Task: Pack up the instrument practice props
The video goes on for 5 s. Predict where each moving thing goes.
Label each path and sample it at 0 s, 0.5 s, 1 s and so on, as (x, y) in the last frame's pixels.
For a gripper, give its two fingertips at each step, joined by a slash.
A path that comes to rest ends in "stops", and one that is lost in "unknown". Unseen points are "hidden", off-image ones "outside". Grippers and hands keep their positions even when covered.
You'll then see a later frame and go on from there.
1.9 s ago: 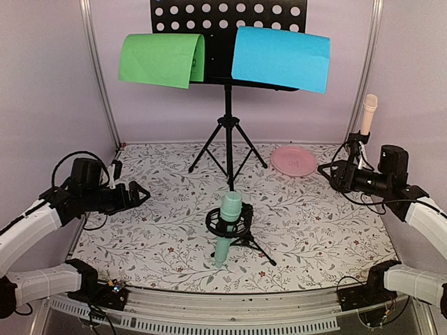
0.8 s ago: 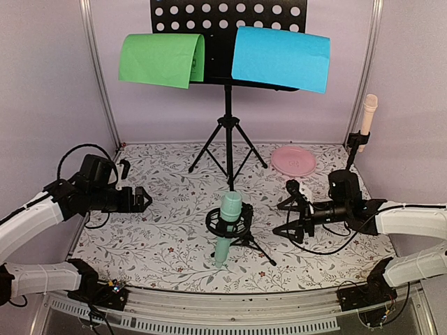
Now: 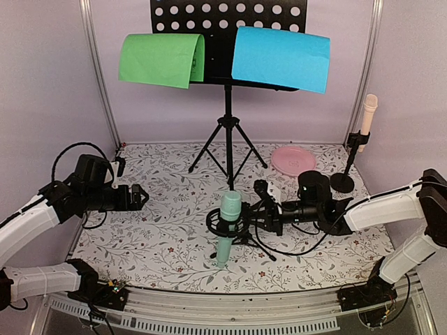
mint green toy microphone: (228, 228) (231, 211) (235, 193) (260, 191) (266, 192) (266, 192) (266, 192) (269, 187) (273, 179) (271, 172) (252, 172)
black tripod microphone stand with ring mount: (238, 230) (244, 218) (251, 205) (276, 206) (281, 206) (281, 207) (281, 207) (282, 207) (282, 207) (278, 207) (265, 208)
robot's left gripper: (124, 199)/(148, 197) (124, 199)/(148, 197) (123, 198)/(147, 197) (121, 196)/(145, 195) (122, 197)/(146, 196) (121, 197)/(146, 195) (122, 198)/(147, 196) (124, 200)/(149, 199) (144, 183)/(166, 182) (183, 174)/(202, 179) (216, 168)/(239, 180)
robot's right gripper: (244, 219)/(245, 213) (252, 201)/(255, 198) (261, 195)/(265, 193) (290, 199)/(294, 197) (281, 209)/(304, 195) (289, 215)/(308, 202) (290, 213)/(301, 203) (288, 210)/(291, 205) (286, 210)/(289, 207) (282, 202)/(285, 199) (266, 209)/(268, 205)

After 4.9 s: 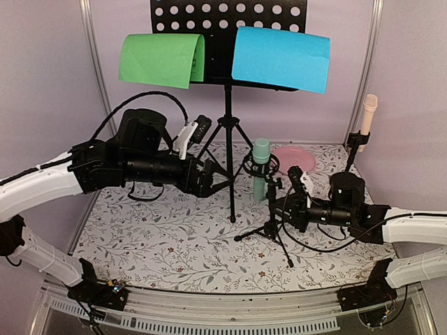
mint green toy microphone: (261, 170) (228, 178) (225, 182) (223, 186) (219, 185) (214, 181) (213, 177) (214, 172) (217, 156) (189, 174) (151, 216)
black tripod microphone stand with ring mount: (269, 207) (254, 212) (251, 214) (250, 216) (247, 217) (242, 217) (240, 220) (241, 224) (247, 229) (256, 230) (256, 223)
robot's left gripper: (211, 171)/(234, 180) (217, 159)/(240, 172) (207, 150)/(229, 160) (207, 150)/(232, 157) (218, 151)/(231, 155) (216, 148)/(228, 152) (212, 135)/(225, 140) (211, 132)/(225, 137) (216, 107)/(231, 110) (171, 83)/(186, 82) (135, 129)/(148, 125)
robot's right gripper: (270, 207)/(272, 204) (257, 211)/(258, 207) (254, 215)/(255, 211) (253, 220)/(253, 215) (251, 219)/(251, 214) (248, 216)/(249, 212) (243, 219)/(244, 216) (244, 223)/(245, 220) (252, 232)/(253, 228) (257, 234)/(258, 230) (261, 228)/(263, 224)

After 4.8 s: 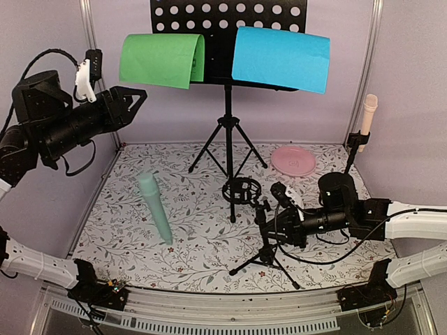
mint green toy microphone: (156, 207) (145, 227) (146, 230) stops
black tripod microphone stand with ring mount: (258, 229) (254, 216) (249, 211) (237, 200) (220, 186) (217, 181) (212, 181) (210, 180) (199, 182) (170, 187) (137, 162)
robot's left gripper: (136, 99)/(149, 95) (136, 168)/(147, 163) (136, 181)/(157, 172) (160, 179)/(176, 177) (196, 149)/(216, 153) (203, 144)/(225, 147) (197, 163)/(217, 168) (207, 155)/(218, 159) (211, 157)/(218, 159) (165, 149)/(172, 152) (133, 125)/(140, 125)
robot's right gripper: (262, 233)/(263, 229) (257, 222)/(258, 217) (257, 219)/(258, 215) (237, 200)/(239, 196) (215, 187)/(218, 184) (215, 177)/(218, 174) (213, 176)/(216, 173) (208, 185)/(209, 181) (207, 188)/(213, 171) (218, 199)/(227, 178) (223, 195)/(235, 176)

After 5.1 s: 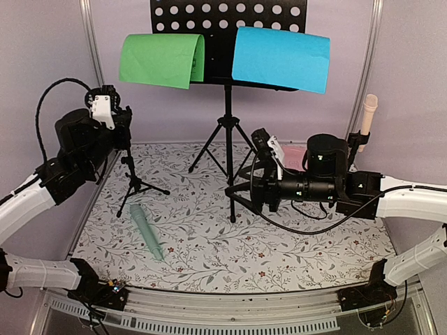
mint green toy microphone: (146, 231) (146, 231) (146, 231) (150, 229) (155, 227) (162, 225) (165, 224) (167, 223) (170, 223) (167, 223) (164, 224)
black tripod microphone stand with ring mount: (128, 152) (126, 149) (128, 159) (130, 171) stops
robot's left gripper: (123, 116)/(129, 117) (118, 115)/(123, 115) (120, 128)/(126, 129) (108, 130)/(132, 135) (101, 143)/(125, 142) (95, 167)/(117, 157) (89, 180)/(112, 169) (87, 188)/(109, 178) (85, 189)/(107, 178) (83, 188)/(104, 177) (81, 188)/(103, 176)
robot's right gripper: (226, 192)/(239, 174) (235, 190)/(250, 172) (230, 195)/(245, 175) (225, 188)/(241, 167) (237, 180)/(255, 160) (265, 155)/(288, 148) (323, 130)/(348, 134) (354, 142)/(375, 156) (345, 168)/(361, 177) (341, 160)/(354, 165) (346, 152)/(353, 155)

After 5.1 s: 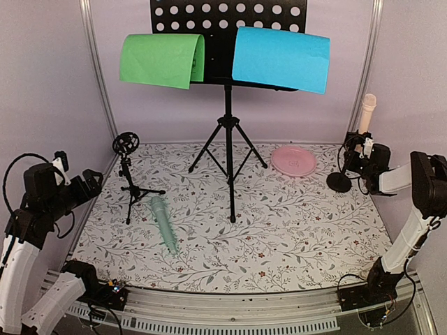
pale pink toy microphone: (365, 121) (364, 121) (360, 119) (355, 117) (352, 117) (353, 122) (335, 133) (289, 153) (233, 173) (220, 173) (220, 170)
black round-base microphone stand: (346, 165) (341, 163) (335, 164) (330, 165) (325, 170) (323, 182) (311, 202) (285, 228) (253, 245) (244, 243) (243, 240)
robot's left gripper: (80, 188)/(102, 176) (80, 188)/(101, 175) (80, 187)/(101, 175) (78, 186)/(99, 174) (76, 183)/(98, 171) (86, 148)/(100, 138) (97, 142)/(102, 138) (113, 153)/(115, 148) (163, 169)/(176, 169) (195, 166)/(213, 178) (207, 156)/(222, 176)
robot's right gripper: (345, 152)/(352, 155) (342, 152)/(347, 153) (338, 153)/(342, 154) (332, 154)/(336, 154) (326, 157)/(330, 157) (327, 169)/(330, 169) (317, 188)/(319, 186) (286, 224)/(287, 220) (245, 238)/(245, 232) (239, 240)/(239, 234) (238, 239)/(238, 232)

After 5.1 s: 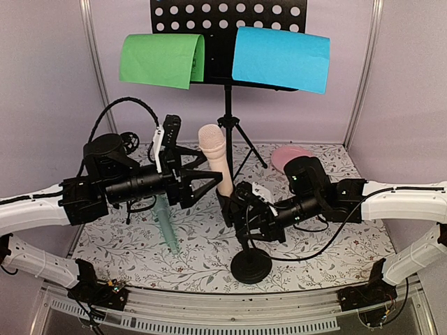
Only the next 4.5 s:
pale pink toy microphone: (220, 170) (221, 160) (222, 158) (224, 154) (221, 148) (215, 139) (204, 128) (191, 119) (190, 124) (192, 126)
black round-base microphone stand: (242, 239) (238, 236) (237, 236) (237, 235) (236, 232) (235, 228) (231, 223) (226, 216) (225, 213) (224, 211)
robot's left gripper: (208, 156)/(222, 176) (211, 159)/(223, 174) (225, 164)/(232, 173) (225, 162)/(231, 168) (223, 160)/(230, 166) (216, 147)/(223, 152) (199, 134)/(207, 137) (190, 121)/(199, 123) (190, 134)/(200, 138) (192, 136)/(203, 137)
robot's right gripper: (237, 235)/(237, 229) (232, 229)/(233, 223) (232, 231)/(232, 225) (232, 228)/(233, 222) (231, 227)/(232, 221) (231, 229)/(231, 222) (230, 229)/(231, 223) (222, 224)/(223, 218) (227, 227)/(228, 220) (238, 222)/(247, 195)

